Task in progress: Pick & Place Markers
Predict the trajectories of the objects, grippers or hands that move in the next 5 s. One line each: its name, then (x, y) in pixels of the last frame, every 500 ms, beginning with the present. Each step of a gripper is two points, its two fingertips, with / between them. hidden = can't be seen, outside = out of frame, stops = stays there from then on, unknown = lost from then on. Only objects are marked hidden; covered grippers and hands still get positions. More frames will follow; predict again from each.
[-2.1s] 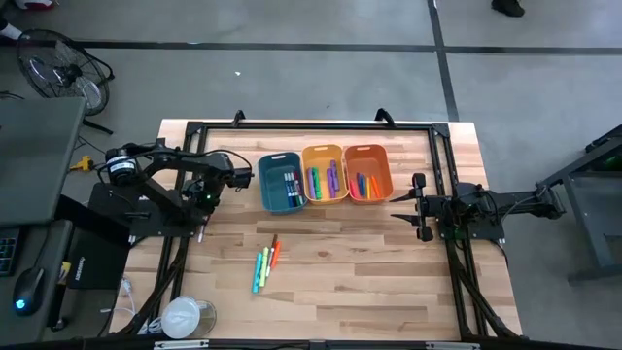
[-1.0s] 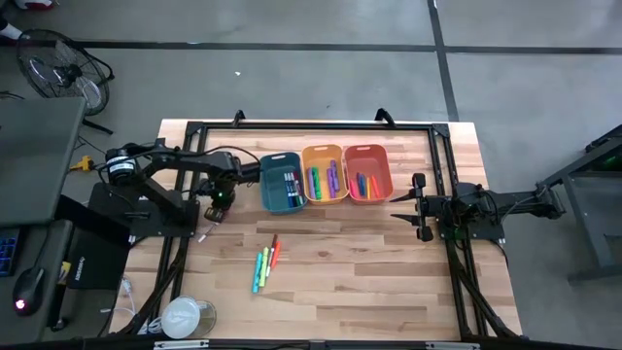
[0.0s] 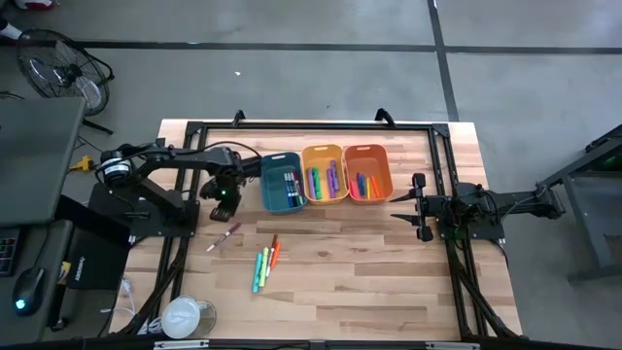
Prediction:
robot's left gripper: (233, 215)/(234, 215) (233, 217)/(233, 217) (247, 214)/(247, 214) (240, 221)/(240, 221) (228, 225)/(228, 225) (237, 233)/(237, 233) (234, 239)/(236, 241) (222, 238)/(230, 249) (224, 238)/(231, 249) (227, 242)/(230, 247) (229, 245)/(230, 246)

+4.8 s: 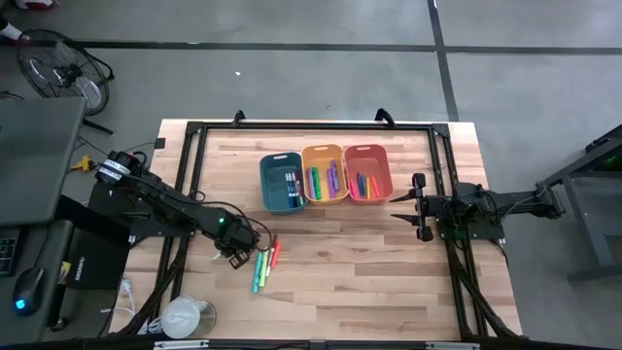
white marker with maroon cap: (229, 246) (229, 244) (229, 243) (233, 242) (251, 226) (272, 200) (274, 196) stops
robot's left gripper: (229, 244)/(230, 247) (229, 245)/(230, 246) (229, 244)/(230, 245) (233, 242)/(234, 243) (249, 230)/(250, 231) (279, 190)/(280, 191) (283, 184)/(285, 185) (280, 184)/(285, 185) (275, 190)/(281, 191) (251, 219)/(257, 221) (249, 249)/(254, 251)

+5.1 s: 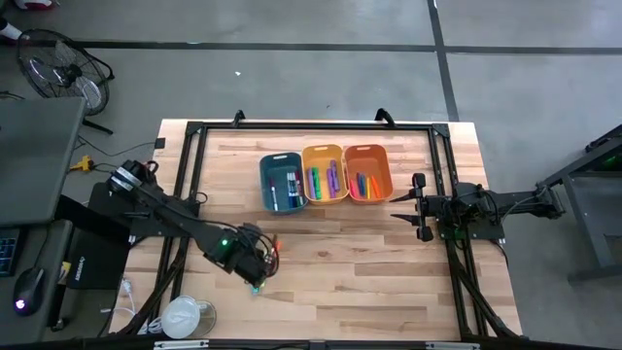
turquoise marker: (258, 272) (258, 272) (258, 272) (258, 272) (257, 272) (257, 272) (257, 272) (255, 269) (259, 256) (278, 234) (297, 212)
robot's left gripper: (253, 254)/(258, 256) (254, 269)/(260, 271) (254, 270)/(260, 271) (253, 271)/(258, 272) (254, 271)/(259, 272) (253, 272)/(258, 274) (252, 272)/(257, 274) (252, 271)/(255, 273) (242, 261)/(245, 263) (253, 243)/(257, 245) (294, 216)/(297, 217)

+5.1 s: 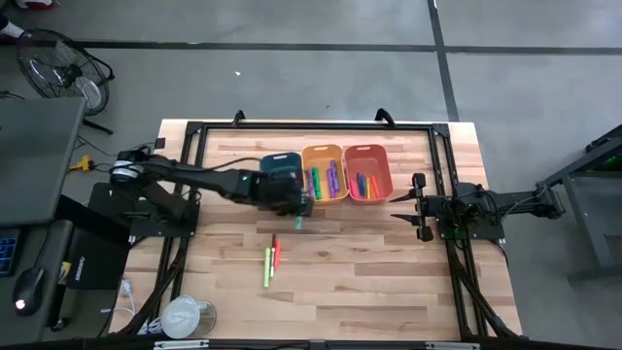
turquoise marker: (300, 207) (314, 190) (325, 176) (325, 178) stops
robot's left gripper: (299, 210)/(302, 210) (325, 181)/(328, 181) (320, 179)/(324, 179) (317, 178)/(324, 178) (311, 180)/(318, 181) (280, 193)/(288, 195) (253, 220)/(261, 222) (256, 251)/(263, 253) (266, 273)/(273, 274) (262, 280)/(269, 281) (263, 280)/(271, 281)

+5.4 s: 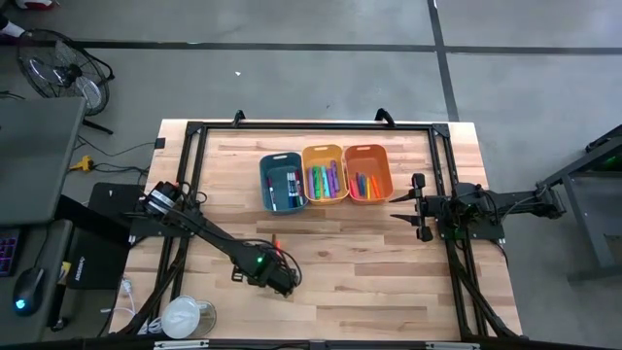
light green marker: hidden hidden hidden hidden (270, 246) (294, 227) (318, 184) (321, 177) (321, 179) hidden hidden
white marker with brown cap: (273, 256) (289, 259) stops
orange marker: (278, 255) (293, 257) stops
robot's left gripper: (260, 283)/(267, 285) (262, 282)/(265, 283) (262, 282)/(266, 283) (262, 274)/(266, 275) (266, 257)/(269, 259) (288, 236)/(292, 237) (308, 200)/(312, 200) (322, 179)/(326, 179) (319, 184)/(322, 184) (317, 184)/(324, 185) (315, 189)/(323, 191)

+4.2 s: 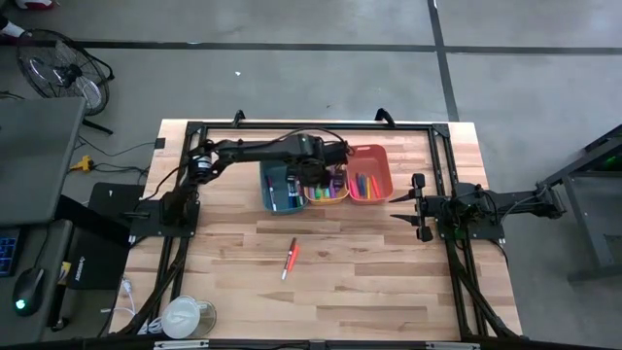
robot's left gripper: (318, 187)/(322, 187) (317, 185)/(324, 186) (309, 197)/(317, 200) (292, 220)/(300, 224) (285, 239)/(293, 242) (278, 249)/(286, 252) (281, 257)/(289, 260) stops

